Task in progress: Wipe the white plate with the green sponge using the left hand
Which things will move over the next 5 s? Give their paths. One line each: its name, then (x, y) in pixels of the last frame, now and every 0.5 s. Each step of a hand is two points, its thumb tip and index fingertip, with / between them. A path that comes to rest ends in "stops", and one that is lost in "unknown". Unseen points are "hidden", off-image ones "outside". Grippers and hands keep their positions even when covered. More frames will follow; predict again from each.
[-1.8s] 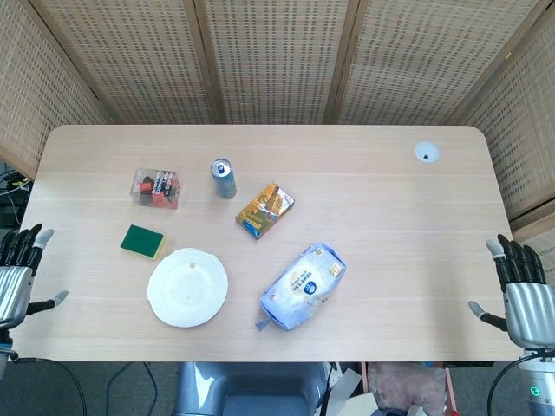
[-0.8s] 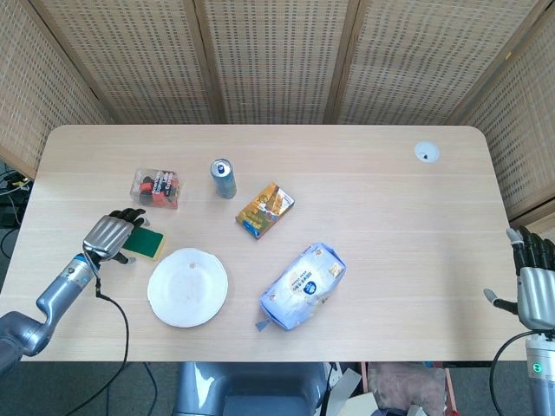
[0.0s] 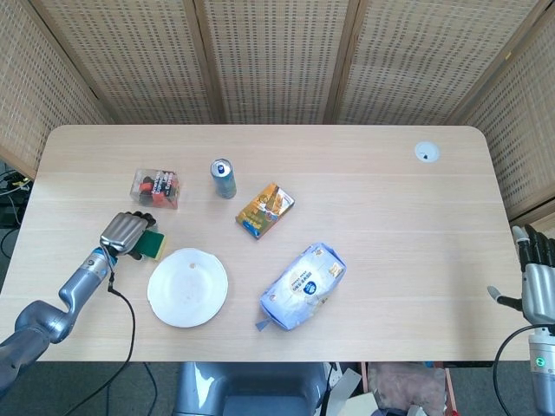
green and yellow sponge: (145, 243) (161, 244) (192, 268) (196, 270) (199, 272) (200, 273) (202, 268) (205, 267) (206, 267) (205, 261) (205, 268)
white plate: (187, 288) (187, 288) (187, 287) (189, 286) (192, 287) (193, 287) (194, 286) (196, 286) stops
left robot hand: (141, 257)/(157, 225) (157, 259)/(173, 225) (188, 283)/(206, 252) (193, 285)/(209, 253) (196, 287)/(212, 255) (197, 289)/(212, 255) (200, 284)/(213, 251) (203, 283)/(215, 251) (204, 283)/(216, 251) (204, 277)/(215, 244) (203, 283)/(216, 251)

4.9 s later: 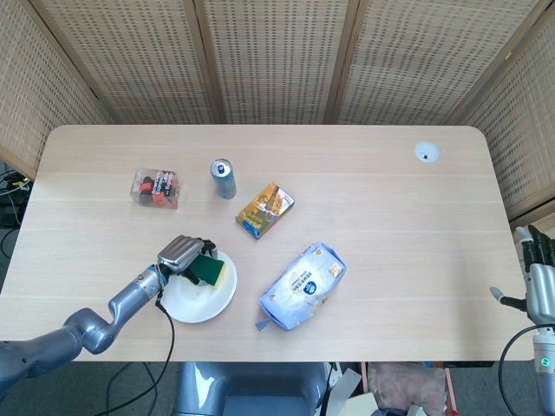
green and yellow sponge: (205, 269) (206, 264) (204, 261) (205, 263) (213, 259) (216, 270) (216, 268) (219, 252) (220, 256) (220, 252) (217, 247)
left robot hand: (203, 284)/(216, 252) (204, 279)/(217, 247) (200, 276)/(217, 245) (199, 277)/(219, 248) (209, 275)/(228, 243) (213, 286)/(226, 254) (214, 283)/(226, 250) (217, 267)/(227, 234) (219, 270)/(229, 238) (219, 267)/(228, 235) (217, 262)/(224, 230)

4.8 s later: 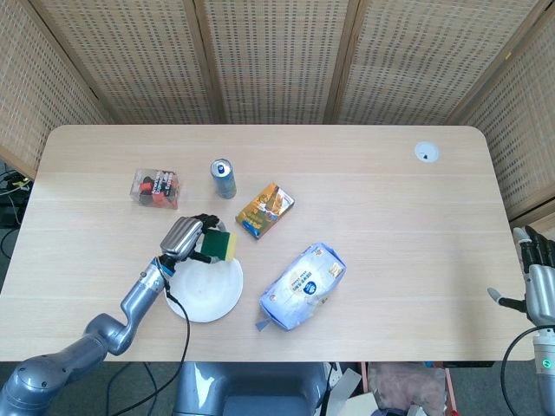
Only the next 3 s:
green and yellow sponge: (218, 244) (217, 250) (225, 251) (226, 256) (191, 232) (142, 242) (122, 248)
left robot hand: (217, 260)/(225, 228) (218, 265)/(224, 234) (225, 266)/(232, 234) (225, 270)/(234, 238) (190, 249)/(199, 215) (139, 256)/(152, 214) (123, 254)/(131, 202)

